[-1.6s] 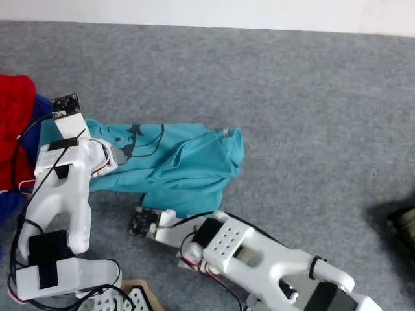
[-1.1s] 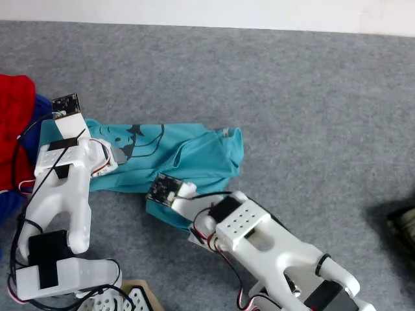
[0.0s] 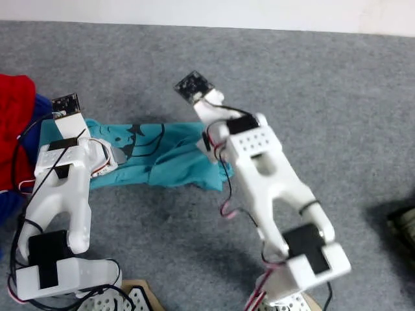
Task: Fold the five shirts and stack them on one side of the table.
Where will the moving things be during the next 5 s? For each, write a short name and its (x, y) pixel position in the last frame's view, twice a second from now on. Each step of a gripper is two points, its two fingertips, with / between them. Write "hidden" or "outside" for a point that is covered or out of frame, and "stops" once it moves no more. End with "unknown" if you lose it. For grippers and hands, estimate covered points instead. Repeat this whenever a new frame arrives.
left gripper: (91, 165)/(126, 158) (91, 165)/(126, 158) (91, 165)/(126, 158) (91, 165)/(126, 158) (91, 165)/(126, 158) (72, 158)/(109, 149) (38, 176)/(68, 158) (51, 191)/(80, 171) (47, 192)/(76, 172) (43, 192)/(72, 173) (47, 183)/(76, 163)
right gripper: (207, 138)/(211, 134) (197, 148)/(201, 144) (188, 157)/(192, 154) (180, 161)/(184, 157) (180, 161)/(184, 157) (199, 183)/(203, 180) (204, 196)/(208, 192) stops

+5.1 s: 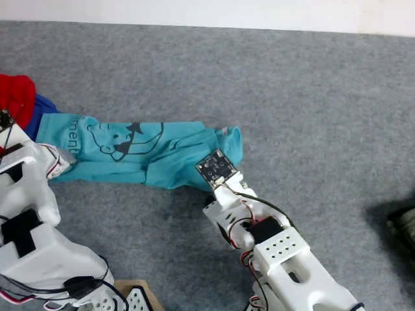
teal printed shirt: (139, 152) (140, 151) (146, 151) (164, 152) (183, 155) (191, 155) (199, 156) (204, 157) (204, 158) (202, 161) (201, 162)
left gripper: (49, 180)/(77, 161) (58, 170)/(72, 161) (72, 152)/(78, 150) (111, 136)/(117, 135) (159, 141)/(167, 144) (182, 148)/(199, 156) (206, 155)/(230, 168) (210, 146)/(243, 162) (191, 157)/(224, 170) (181, 163)/(214, 173) (173, 163)/(206, 170)
right gripper: (207, 196)/(211, 192) (207, 196)/(211, 192) (210, 194)/(215, 191) (219, 189)/(226, 186) (228, 183)/(240, 180) (234, 180)/(248, 177) (240, 177)/(257, 174) (244, 175)/(263, 172) (259, 167)/(281, 165) (233, 159)/(254, 156) (220, 162)/(240, 159)

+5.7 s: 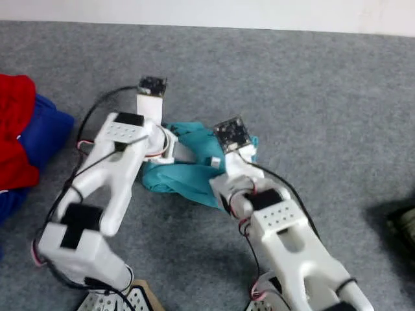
left gripper: (161, 157)/(196, 160) (163, 155)/(198, 160) (163, 155)/(198, 160) (163, 155)/(198, 161) (163, 155)/(198, 162) (163, 155)/(199, 161) (161, 153)/(197, 159) (148, 156)/(184, 159) (135, 158)/(171, 159) (113, 154)/(150, 150) (148, 127)/(187, 131)
right gripper: (215, 179)/(230, 174) (209, 181)/(226, 176) (207, 161)/(224, 158) (205, 165)/(219, 161) (200, 188)/(211, 183) (204, 197)/(216, 193) (226, 179)/(248, 177) (232, 176)/(252, 174) (237, 173)/(256, 170) (241, 170)/(259, 168) (247, 161)/(275, 166)

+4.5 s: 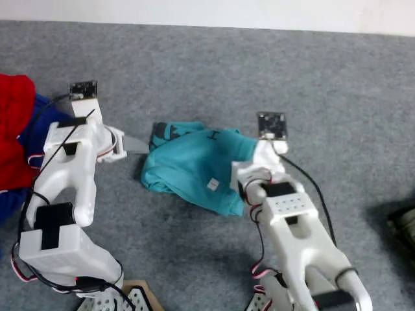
teal printed shirt: (201, 165) (201, 165) (201, 165) (201, 165) (193, 162) (185, 159) (188, 160) (191, 162) stops
left gripper: (113, 154)/(150, 150) (148, 127)/(187, 131) (187, 148)/(193, 150) (202, 163)/(207, 165) (175, 156)/(180, 157) (148, 149)/(154, 150) (165, 144)/(170, 145) (200, 148)/(204, 150) (188, 154)/(192, 156) (194, 165)/(198, 167) (212, 158)/(217, 160)
right gripper: (241, 170)/(259, 168) (247, 161)/(275, 166) (248, 159)/(276, 167) (247, 160)/(275, 167) (247, 159)/(275, 166) (246, 159)/(274, 166) stops

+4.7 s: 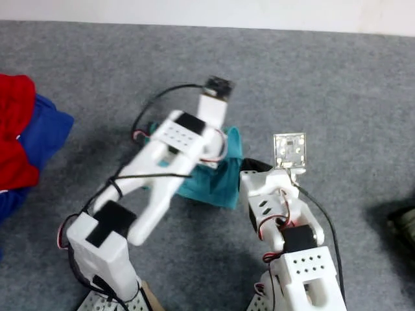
left gripper: (204, 165)/(209, 167) (217, 153)/(222, 155) (230, 142)/(235, 144) (212, 137)/(217, 138) (184, 149)/(189, 150) (162, 159)/(167, 160) (158, 157)/(163, 157) (152, 157)/(158, 158) (153, 157)/(158, 158) (151, 157)/(156, 157) (148, 156)/(153, 156)
right gripper: (244, 159)/(271, 166) (244, 159)/(271, 166) (244, 159)/(271, 166) (240, 161)/(267, 166) (233, 159)/(259, 161) (216, 162)/(235, 160) (204, 169)/(219, 165) (207, 176)/(222, 172) (208, 177)/(219, 174) (217, 180)/(226, 177) (230, 185)/(239, 182)

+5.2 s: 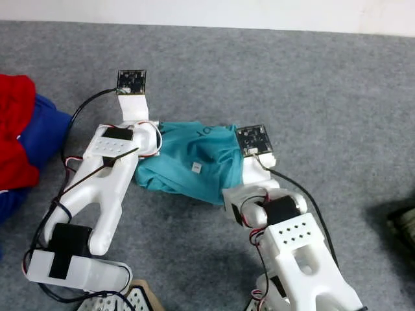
right gripper: (235, 187)/(244, 184) (204, 185)/(227, 178) (208, 181)/(222, 177) (211, 179)/(220, 176) (241, 179)/(248, 176) (239, 175)/(246, 173) (237, 171)/(244, 169) (235, 167)/(242, 165) (231, 164)/(239, 162) (228, 161)/(235, 159) (226, 159)/(233, 157)

